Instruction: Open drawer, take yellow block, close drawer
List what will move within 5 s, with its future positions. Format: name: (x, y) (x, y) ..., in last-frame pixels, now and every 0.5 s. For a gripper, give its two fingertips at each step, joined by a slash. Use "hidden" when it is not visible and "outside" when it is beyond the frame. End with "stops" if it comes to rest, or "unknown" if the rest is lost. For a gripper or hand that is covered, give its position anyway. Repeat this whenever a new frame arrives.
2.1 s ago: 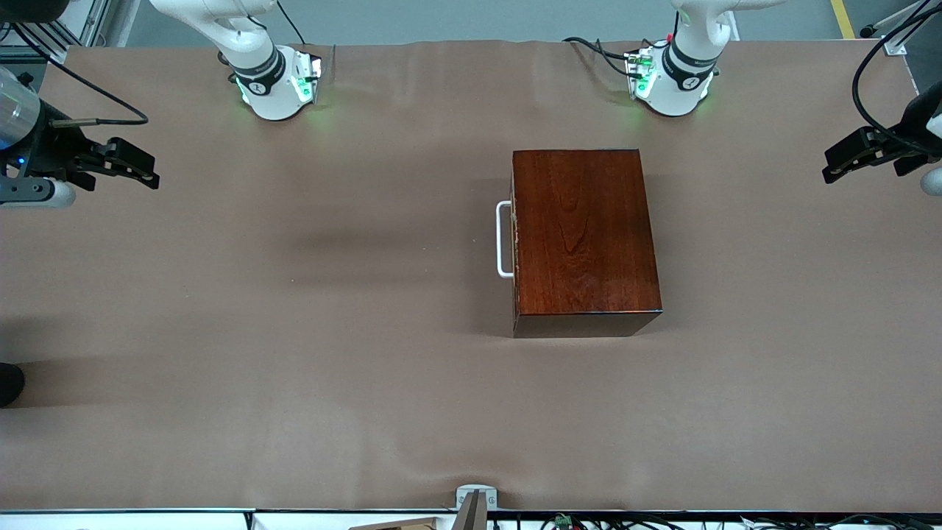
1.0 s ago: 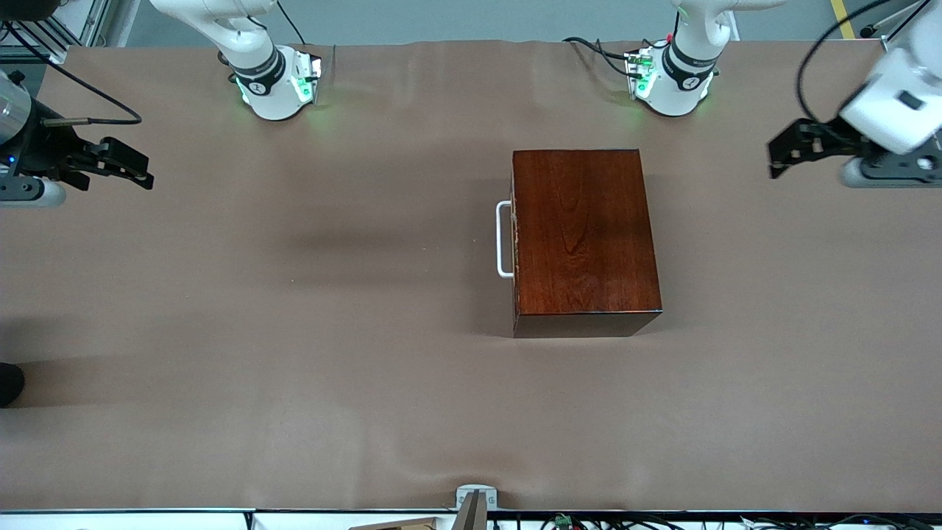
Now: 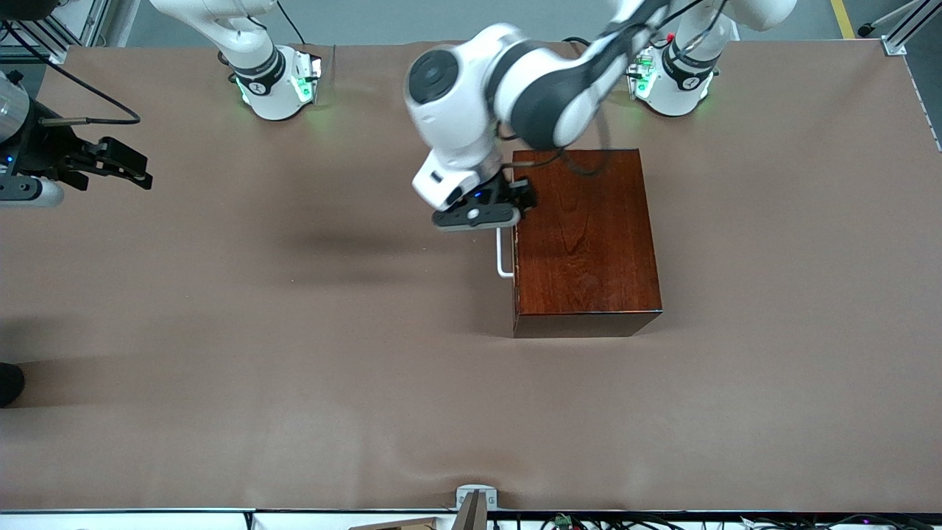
wooden drawer with white handle: (571, 239) (571, 239) (570, 239) (564, 239) (547, 239) (537, 239) (530, 239) (526, 239) stops
yellow block: hidden hidden hidden hidden (511, 228) (507, 228) (501, 228) (497, 228) stops
robot's left gripper: (475, 218)/(522, 214) (462, 238)/(501, 232) (465, 246)/(503, 238) (455, 251)/(493, 240) (438, 252)/(477, 239) (427, 253)/(466, 239) (419, 253)/(458, 240) (410, 252)/(450, 240) (410, 241)/(449, 227) (425, 185)/(471, 166) (614, 173)/(678, 154)
robot's right gripper: (89, 184)/(148, 183) (89, 184)/(148, 183) (89, 184)/(148, 183) (89, 184)/(148, 183) (88, 184)/(147, 183) (88, 184)/(147, 184) (87, 184)/(146, 184) (86, 184)/(145, 184) (74, 191)/(132, 193) (94, 213)/(149, 215) (119, 203)/(166, 218)

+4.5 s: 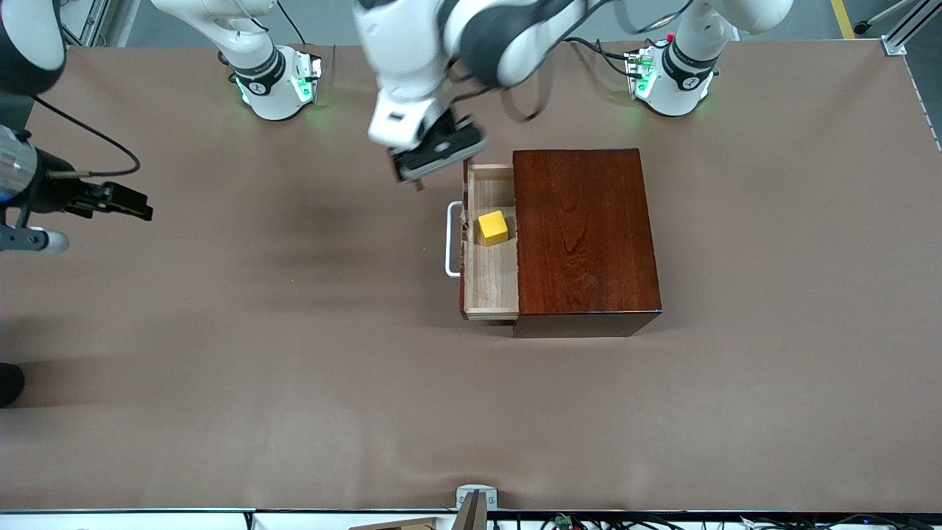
yellow block: (492, 227) (492, 227) (492, 227) (492, 227) (492, 227) (492, 227) (492, 227) (492, 227) (492, 227) (472, 229) (408, 224)
robot's left gripper: (424, 185)/(470, 166) (614, 173)/(677, 154) (760, 185)/(828, 179) (801, 170)/(866, 169) (800, 172)/(866, 172) (804, 173)/(870, 172) (800, 171)/(866, 171) (800, 174)/(865, 173) (799, 175)/(864, 174) (798, 175)/(863, 174) (730, 163)/(794, 168)
robot's right gripper: (94, 212)/(149, 215) (118, 203)/(166, 218) (185, 196)/(228, 219) (298, 195)/(337, 224) (396, 189)/(425, 224) (452, 199)/(467, 239) (479, 203)/(486, 244) (491, 203)/(500, 241) (491, 215)/(496, 236) (472, 220)/(476, 245) (403, 210)/(415, 235)

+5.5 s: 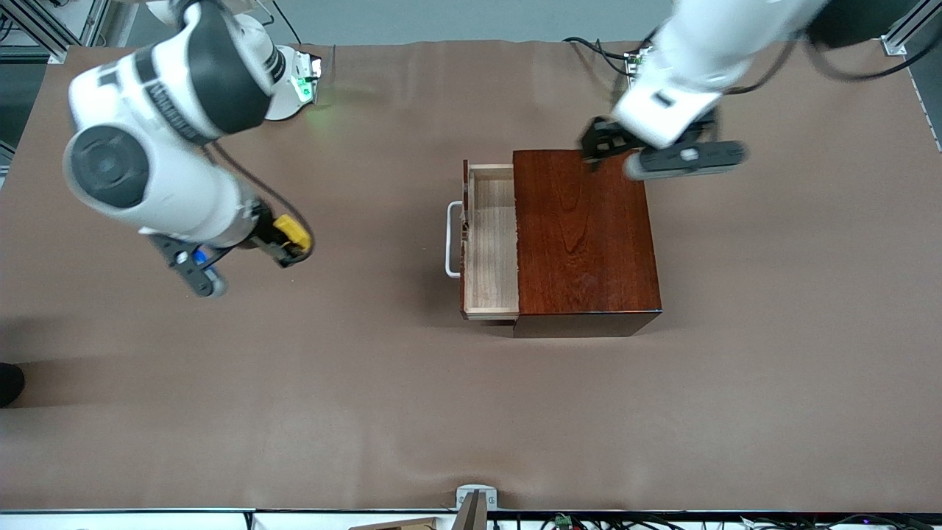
wooden drawer with white handle: (521, 239) (521, 239) (521, 239) (521, 239) (543, 239) (567, 239) stops
yellow block: (291, 236) (253, 253) (242, 266) (239, 272) stops
robot's left gripper: (588, 168)/(646, 163) (437, 198)/(484, 182) (374, 222)/(412, 202) (408, 246)/(438, 222) (439, 254)/(464, 223) (471, 262)/(493, 228) (461, 259)/(484, 224) (504, 229)/(540, 192) (659, 216)/(714, 191) (786, 197)/(851, 190) (820, 189)/(887, 186)
robot's right gripper: (276, 227)/(296, 249) (236, 246)/(260, 260) (227, 267)/(249, 273) (224, 273)/(245, 275) (222, 271)/(252, 274) (188, 264)/(227, 267) (130, 259)/(177, 261) (88, 216)/(146, 213) (91, 169)/(151, 166) stops

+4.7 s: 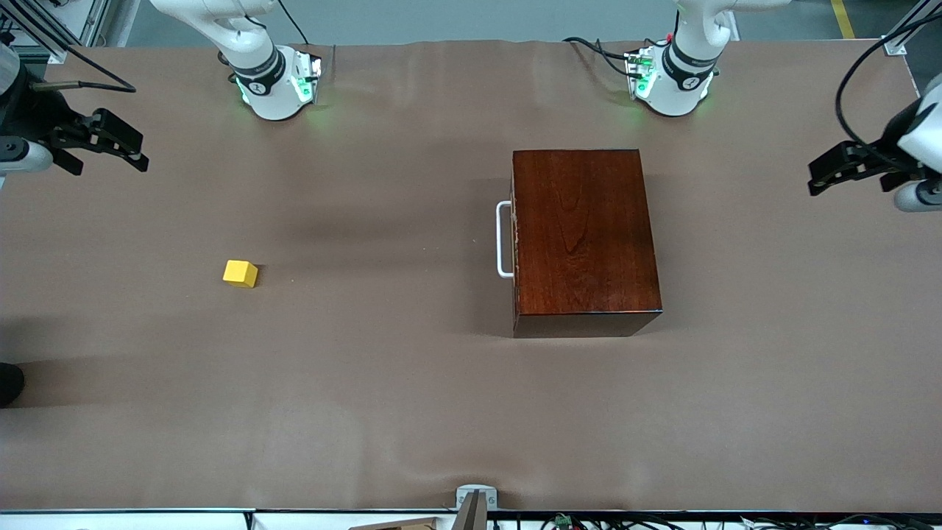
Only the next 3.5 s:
robot's left gripper: (812, 191)/(879, 186) (818, 188)/(886, 186) (820, 188)/(886, 186) (809, 164)/(873, 162) (806, 158)/(871, 155) (810, 157)/(875, 154) (799, 153)/(863, 151) (795, 151)/(859, 149)

